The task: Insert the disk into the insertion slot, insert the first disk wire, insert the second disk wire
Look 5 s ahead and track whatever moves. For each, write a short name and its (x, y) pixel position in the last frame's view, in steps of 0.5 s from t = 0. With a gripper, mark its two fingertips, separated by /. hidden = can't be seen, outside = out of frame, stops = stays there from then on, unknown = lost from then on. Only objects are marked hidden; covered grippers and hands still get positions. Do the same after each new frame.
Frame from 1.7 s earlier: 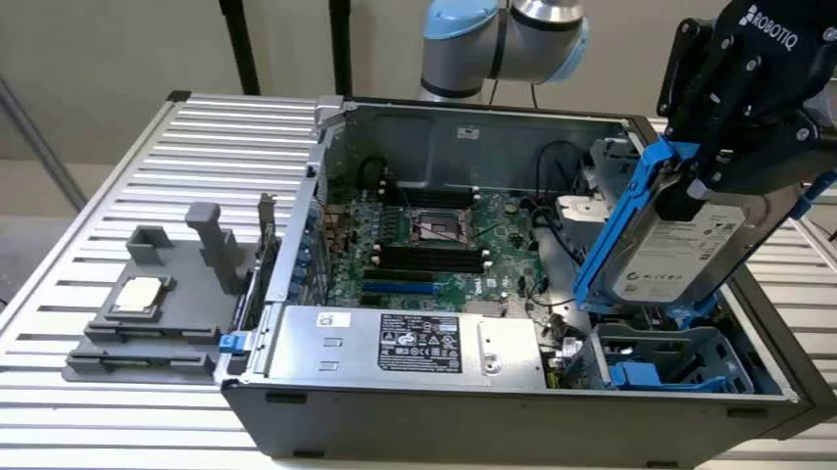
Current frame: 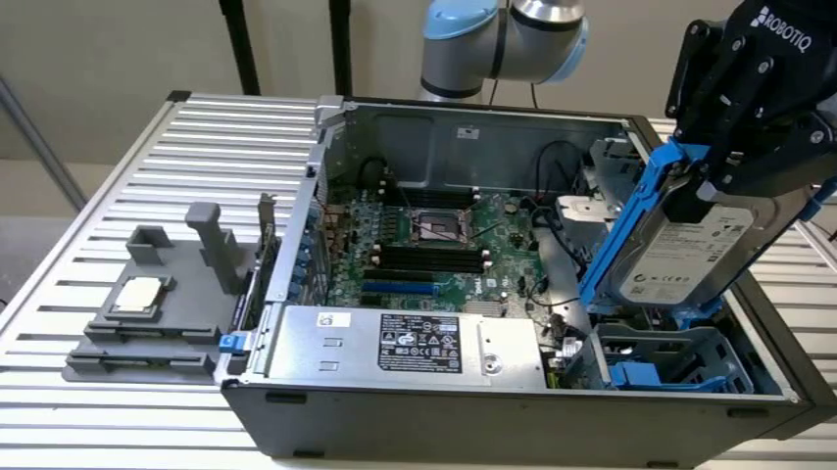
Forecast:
hard drive in blue caddy: (693, 240) (701, 249) (710, 257) (718, 265) (724, 271) (725, 274) (726, 277) (727, 280) (726, 282) stops
gripper: (666, 190)/(681, 214) (687, 199)/(703, 223) (700, 213)/(717, 238) (703, 216)/(720, 242) (704, 220)/(722, 246) (705, 222)/(722, 248) (705, 224)/(722, 251) (706, 229)/(723, 255) (705, 230)/(722, 257) stops

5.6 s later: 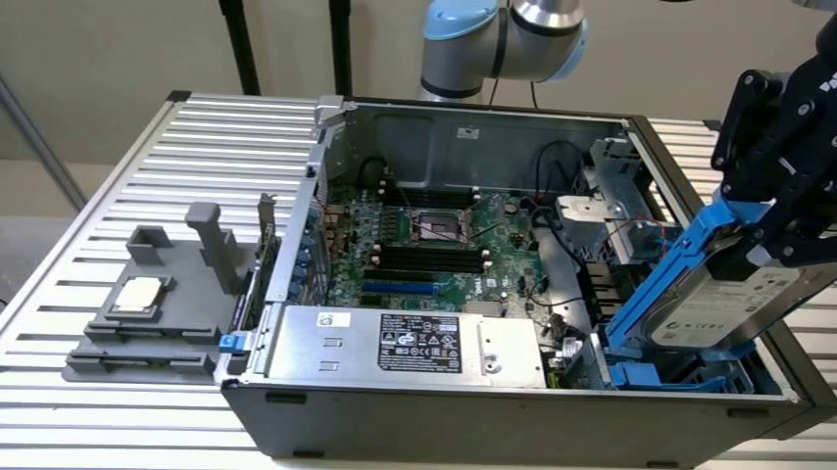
hard drive in blue caddy: (727, 291) (727, 293) (726, 294) (726, 296) (725, 297) (722, 299) (720, 301) (718, 303) (715, 305) stops
gripper: (709, 241)/(725, 269) (708, 243)/(725, 272) (707, 245)/(724, 273) (707, 247)/(724, 276) (707, 250)/(724, 279) (705, 253)/(722, 281) (703, 256)/(720, 284) (700, 259)/(717, 287) (698, 261)/(714, 289) stops

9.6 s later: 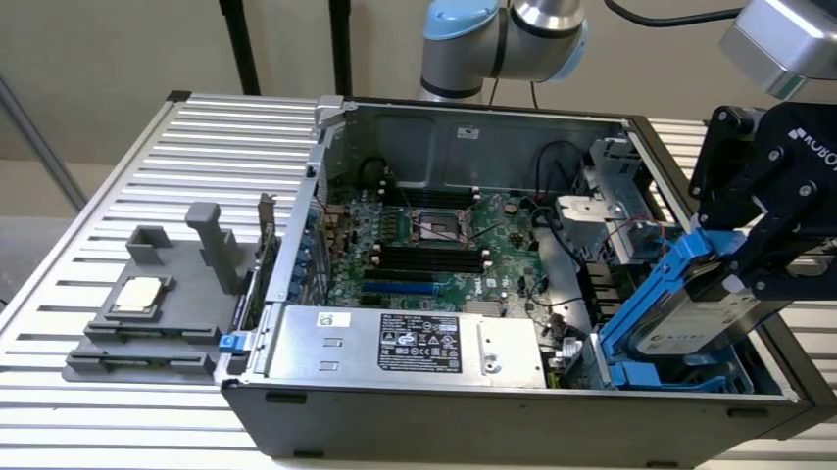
hard drive in blue caddy: (708, 305) (707, 306) (705, 306) (704, 304) (704, 304) (704, 303) (705, 302) (706, 299) (709, 296) (712, 293) (715, 291)
gripper: (687, 262)/(703, 291) (686, 263)/(702, 291) (685, 262)/(700, 291) (684, 260)/(699, 288) (682, 258)/(698, 286) (682, 257)/(698, 285) (684, 256)/(700, 284) (686, 253)/(702, 281) (688, 250)/(705, 278) (692, 246)/(708, 274) (693, 245)/(710, 273)

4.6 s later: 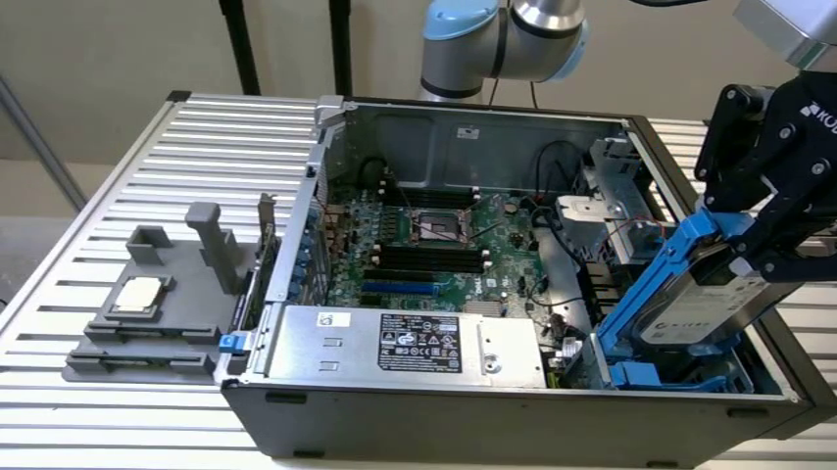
hard drive in blue caddy: (713, 292) (716, 290) (719, 288) (724, 286) (730, 284) (736, 285) (740, 290) (737, 291) (733, 292) stops
gripper: (692, 246)/(709, 274) (694, 244)/(711, 272) (698, 241)/(716, 269) (703, 239)/(721, 268) (711, 237)/(729, 267) (721, 238)/(740, 269) (724, 243)/(744, 274) (721, 247)/(740, 277) (716, 246)/(735, 276) stops

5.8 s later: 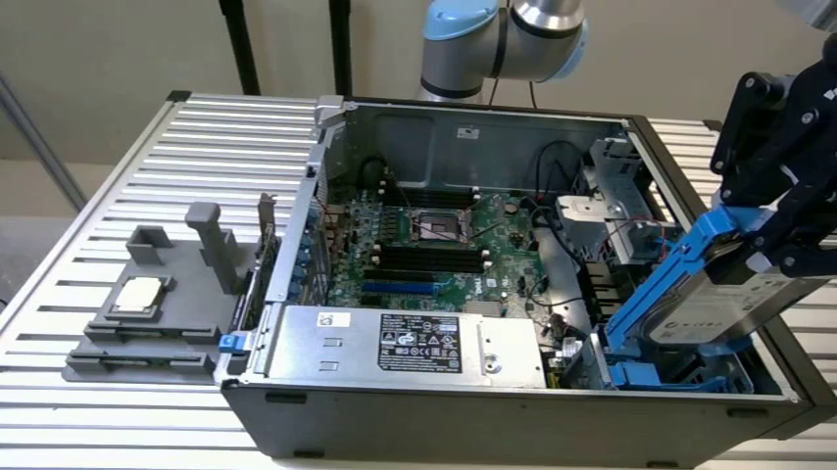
hard drive in blue caddy: (726, 291) (725, 292) (723, 294) (722, 296) (720, 298) (718, 299) (716, 301) (714, 304) stops
gripper: (708, 244)/(725, 273) (706, 245)/(723, 274) (705, 247)/(721, 276) (704, 249)/(720, 277) (702, 251)/(718, 280) (700, 253)/(716, 282) (698, 256)/(713, 284) (695, 259)/(710, 288) (691, 264)/(706, 292) stops

